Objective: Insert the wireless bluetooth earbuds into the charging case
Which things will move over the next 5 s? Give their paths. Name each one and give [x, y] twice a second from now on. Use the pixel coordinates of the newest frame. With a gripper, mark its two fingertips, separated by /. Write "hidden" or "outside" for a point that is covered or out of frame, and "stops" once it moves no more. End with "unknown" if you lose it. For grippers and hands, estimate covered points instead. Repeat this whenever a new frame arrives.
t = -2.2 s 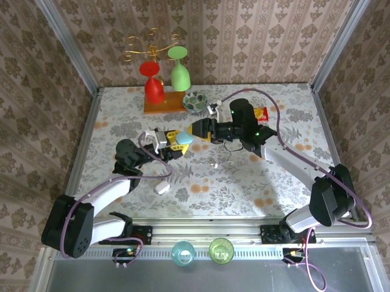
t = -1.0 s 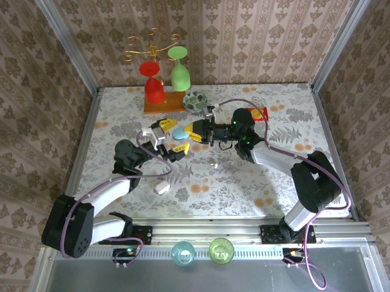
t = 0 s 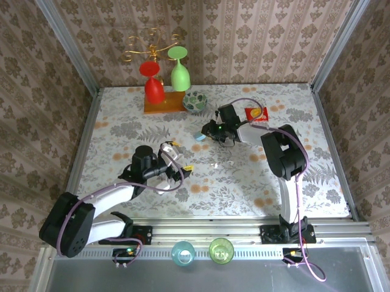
white charging case: [162, 187] [162, 187] [162, 187] hidden hidden hidden [171, 188] hidden hidden hidden hidden
robot's left gripper: [180, 147]/[192, 165] [172, 146]/[188, 160] [156, 173]/[177, 175] [150, 187]/[171, 188] [161, 189]/[180, 192] [163, 182]/[182, 189] [172, 165]/[186, 181] [166, 176]/[175, 193] [170, 186]/[173, 195] [171, 183]/[174, 190] [188, 162]/[192, 170]
robot's right gripper: [203, 132]/[206, 134] [209, 130]/[222, 136] [211, 133]/[225, 135] [212, 137]/[226, 139] [213, 137]/[226, 139] [213, 137]/[226, 139] [213, 137]/[227, 139] [215, 136]/[229, 138] [216, 137]/[230, 140] [217, 137]/[230, 140] [209, 152]/[218, 157]

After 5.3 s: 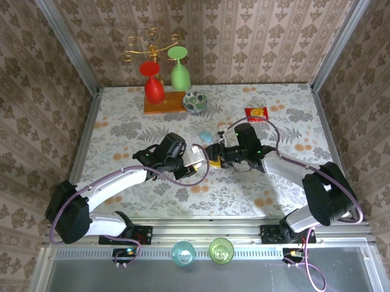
white charging case: [196, 162] [198, 162] [207, 143] [210, 131] [206, 133] [202, 134] [202, 135] [203, 136] [204, 137] [203, 138] [198, 141]
robot's left gripper: [192, 160]/[195, 168] [192, 159]/[195, 167] [183, 134]/[198, 151] [192, 129]/[200, 141] [206, 136]/[207, 150] [206, 136]/[206, 148] [206, 136]/[206, 145] [207, 139]/[207, 143] [207, 140]/[208, 144] [206, 141]/[207, 145] [198, 142]/[199, 146]
robot's right gripper: [200, 157]/[207, 162] [196, 160]/[198, 161] [209, 141]/[211, 142] [216, 127]/[217, 126] [207, 136]/[207, 134] [207, 136]/[207, 133] [207, 139]/[207, 136] [208, 140]/[208, 134] [206, 129]/[209, 123] [204, 127]/[211, 118] [225, 117]/[237, 116]

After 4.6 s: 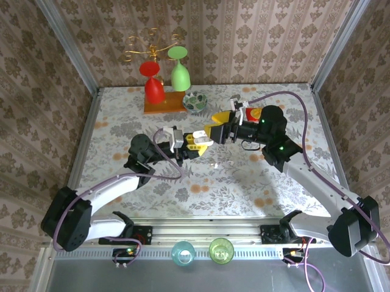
white charging case: [203, 138] [196, 141] [194, 144] stops
robot's left gripper: [205, 141]/[206, 145] [197, 144]/[198, 148] [195, 147]/[196, 151] [194, 148]/[196, 151] [194, 148]/[196, 151] [194, 148]/[196, 151] [194, 148]/[196, 152] [195, 152]/[196, 155] [196, 151]/[197, 155] [197, 153]/[198, 156] [196, 150]/[197, 152]
robot's right gripper: [205, 127]/[213, 117] [228, 121]/[239, 123] [217, 155]/[225, 157] [215, 160]/[220, 161] [214, 161]/[219, 162] [215, 163]/[219, 164] [216, 162]/[219, 163] [213, 146]/[216, 145] [198, 148]/[199, 146] [196, 144]/[196, 142] [197, 145]/[197, 143]

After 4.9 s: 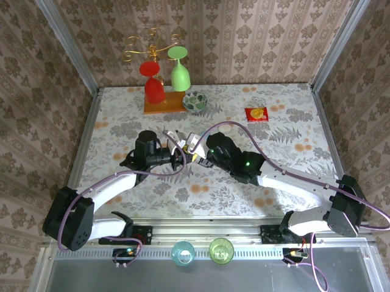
robot's right gripper: [197, 145]/[198, 144] [195, 145]/[196, 144] [194, 148]/[195, 145] [195, 151]/[200, 139] [205, 145]/[215, 132] [199, 140]/[206, 135] [197, 139]/[204, 138] [196, 144]/[203, 143] [195, 145]/[201, 145] [193, 146]/[199, 145] [218, 137]/[226, 139]

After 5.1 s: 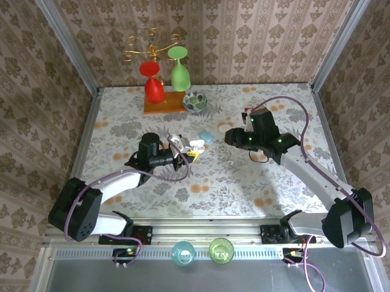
robot's right gripper: [225, 137]/[233, 139] [233, 158]/[240, 160] [231, 162]/[235, 164] [232, 164]/[235, 165] [237, 164]/[241, 165] [230, 155]/[236, 156] [229, 158]/[233, 158] [232, 161]/[236, 162] [232, 163]/[236, 163] [229, 167]/[233, 168] [229, 156]/[233, 157]

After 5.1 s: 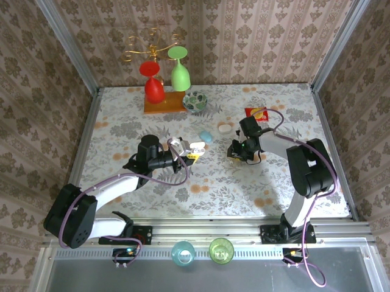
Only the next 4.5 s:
white charging case: [197, 148] [197, 148] [196, 148] [194, 145] [190, 142] [189, 141] [189, 142] [187, 143] [185, 144] [183, 146]
white earbud: [195, 150] [195, 150] [195, 150] [192, 147] [189, 144] [188, 144] [188, 144] [186, 146] [184, 147] [182, 149]
white earbud: [231, 162] hidden hidden hidden hidden hidden [223, 168] stops
robot's left gripper: [197, 151]/[198, 155] [196, 151]/[198, 155] [196, 151]/[198, 154] [192, 146]/[194, 150] [189, 145]/[191, 148] [188, 144]/[190, 148] [188, 145]/[190, 148] [186, 146]/[188, 149] [183, 150]/[185, 154] [183, 149]/[185, 152]
robot's right gripper: [229, 156]/[233, 157] [227, 161]/[235, 161] [231, 162]/[234, 162] [228, 172]/[231, 170] [226, 171]/[236, 167] [223, 173]/[231, 177] [220, 164]/[227, 167] [219, 158]/[226, 159] [219, 165]/[228, 162] [219, 166]/[226, 162]

